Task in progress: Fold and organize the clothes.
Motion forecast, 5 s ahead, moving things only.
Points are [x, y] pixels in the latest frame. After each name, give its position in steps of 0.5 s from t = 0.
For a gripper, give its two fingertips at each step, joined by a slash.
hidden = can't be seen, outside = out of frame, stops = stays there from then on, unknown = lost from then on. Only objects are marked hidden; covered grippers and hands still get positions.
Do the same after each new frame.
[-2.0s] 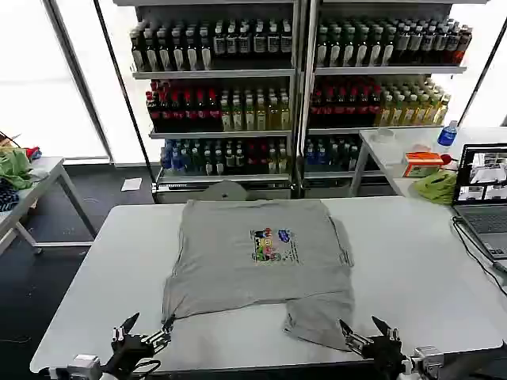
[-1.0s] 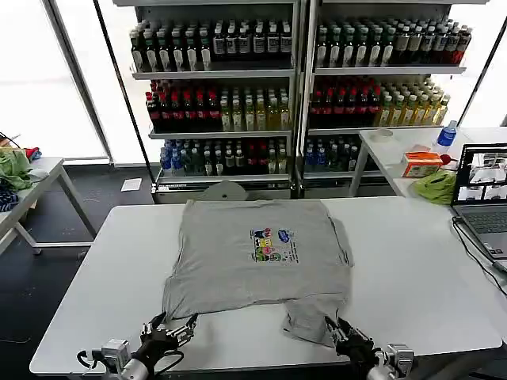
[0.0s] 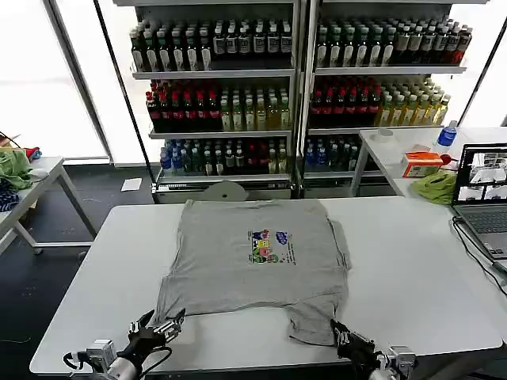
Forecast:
gray printed shirt: [259, 262] [260, 263] [261, 263] [261, 263] [261, 262] [261, 262] [258, 254] [256, 246] stops
robot's left gripper: [158, 309]/[184, 308] [167, 311]/[178, 311] [177, 314]/[177, 314] [175, 313]/[175, 313] [168, 311]/[169, 311] [174, 291]/[175, 291] [181, 270]/[181, 270] [180, 249]/[180, 249] [172, 247]/[193, 245] [157, 248]/[180, 246] [164, 267]/[187, 266]
robot's right gripper: [332, 323]/[332, 323] [335, 320]/[335, 320] [335, 318]/[335, 318] [337, 320]/[337, 320] [334, 320]/[334, 320] [328, 289]/[328, 289] [324, 258]/[324, 258] [315, 235]/[315, 235] [298, 225]/[321, 225] [310, 228]/[334, 228] [325, 254]/[348, 253]

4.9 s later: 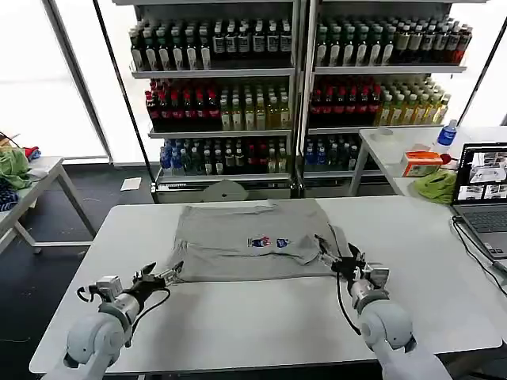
gray printed shirt: [255, 242] [257, 243] [259, 243] [261, 244] [260, 254] [259, 271] [257, 289] [255, 296] stops
robot's left gripper: [161, 264]/[184, 263] [170, 274]/[193, 273] [182, 275]/[182, 275] [182, 281]/[182, 281] [178, 291]/[178, 291] [171, 313]/[172, 313] [163, 340]/[163, 340] [141, 343]/[171, 342] [131, 325]/[161, 325] [134, 289]/[161, 289] [140, 265]/[165, 265]
robot's right gripper: [323, 251]/[347, 250] [342, 267]/[342, 267] [344, 271]/[344, 271] [343, 271]/[343, 271] [345, 276]/[345, 276] [347, 303]/[347, 303] [351, 325]/[351, 325] [336, 327]/[364, 321] [336, 304]/[365, 298] [320, 254]/[345, 247] [303, 223]/[324, 216]

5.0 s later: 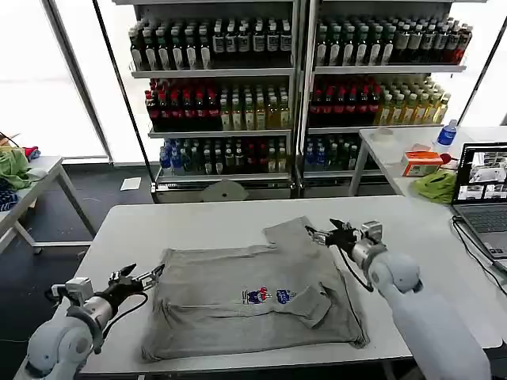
gray printed shirt: [255, 297] [255, 297] [255, 297] [255, 297] [255, 297] [254, 296] [252, 296] [250, 297] [252, 307] [254, 317] [254, 317]
robot's left gripper: [140, 265]/[165, 265] [146, 254]/[169, 253] [161, 253]/[182, 252] [176, 253]/[177, 253] [179, 260]/[179, 260] [180, 257]/[180, 257] [170, 250]/[171, 250] [167, 247]/[167, 247] [169, 264]/[170, 264] [157, 300]/[183, 301] [149, 316]/[178, 319]
robot's right gripper: [303, 223]/[324, 216] [296, 219]/[315, 214] [294, 224]/[306, 221] [296, 226]/[296, 226] [295, 226]/[295, 226] [295, 222]/[295, 222] [297, 218]/[297, 218] [307, 226]/[307, 226] [325, 248]/[325, 248] [336, 280]/[337, 280] [332, 279]/[358, 273]

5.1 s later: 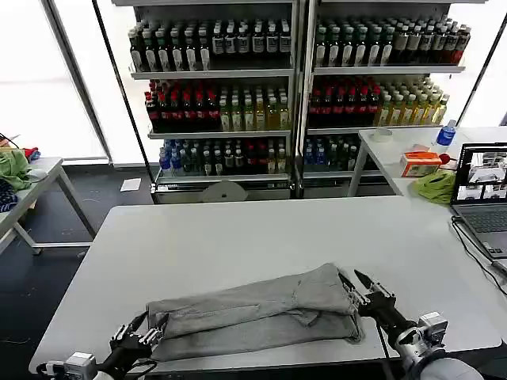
gray printed shirt: [254, 317] [254, 317] [254, 317] [254, 316] [240, 312] [174, 309] [192, 309] [209, 310] stops
robot's left gripper: [146, 314]/[175, 317] [136, 313]/[167, 312] [155, 321]/[163, 320] [167, 328]/[167, 328] [154, 308]/[154, 308] [83, 296]/[83, 296] [113, 275]/[113, 275] [210, 283]/[211, 283] [228, 280]/[254, 285] [228, 277]/[254, 282] [168, 272]/[196, 272]
robot's right gripper: [334, 273]/[361, 266] [350, 254]/[379, 246] [352, 246]/[382, 237] [348, 240]/[379, 231] [348, 237]/[378, 228] [346, 237]/[376, 228] [341, 240]/[371, 232] [344, 248]/[373, 240] stops

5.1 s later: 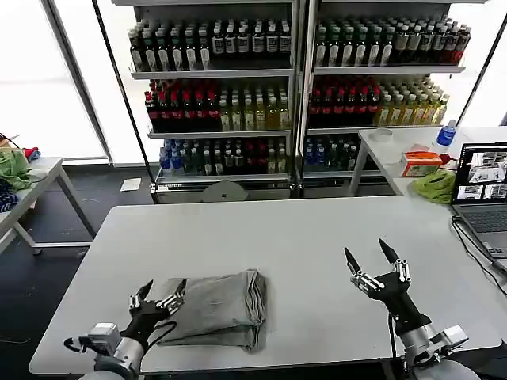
gray printed shirt: [213, 310] [213, 310] [213, 310] [217, 309] [197, 308] [141, 303] [162, 294] [184, 284] [199, 279] [207, 280] [214, 282]
robot's left gripper: [160, 278]/[188, 277] [153, 299]/[180, 294] [172, 305]/[180, 303] [186, 303]/[186, 303] [175, 300]/[175, 300] [85, 292]/[85, 292] [58, 254]/[59, 254] [170, 270]/[171, 270] [237, 266]/[261, 261] [245, 256]/[270, 251] [196, 250]/[220, 243]
robot's right gripper: [345, 247]/[374, 239] [349, 246]/[379, 238] [351, 244]/[381, 236] [351, 244]/[381, 236] [351, 242]/[381, 234] [350, 238]/[379, 231] [349, 239]/[378, 232] [346, 248]/[375, 242] [323, 266]/[349, 261] [290, 267]/[313, 263] [247, 269]/[268, 268]

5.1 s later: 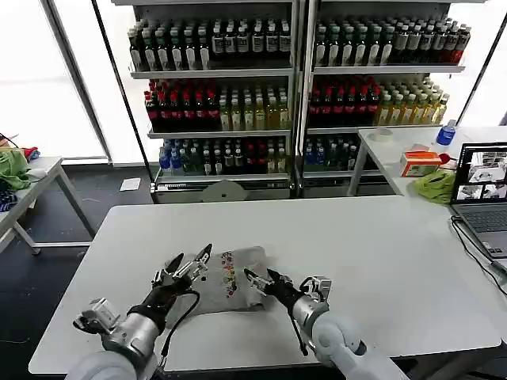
gray printed shirt: [215, 282] [214, 284] [232, 284] [263, 284] [283, 284] stops
robot's left gripper: [190, 252]/[213, 245] [175, 260]/[199, 251] [170, 262]/[194, 253] [171, 261]/[196, 252] [172, 262]/[197, 254] [171, 263]/[196, 255] [172, 267]/[197, 259] [174, 268]/[198, 259] [164, 266]/[190, 258] [135, 255]/[171, 253] [134, 257]/[173, 258]
robot's right gripper: [246, 270]/[263, 270] [251, 272]/[251, 272] [263, 273]/[263, 273] [299, 276]/[299, 276] [315, 272]/[337, 269] [321, 245]/[345, 238] [292, 255]/[316, 245] [303, 272]/[327, 263] [311, 251]/[337, 243] [316, 253]/[344, 244] [314, 265]/[342, 254]

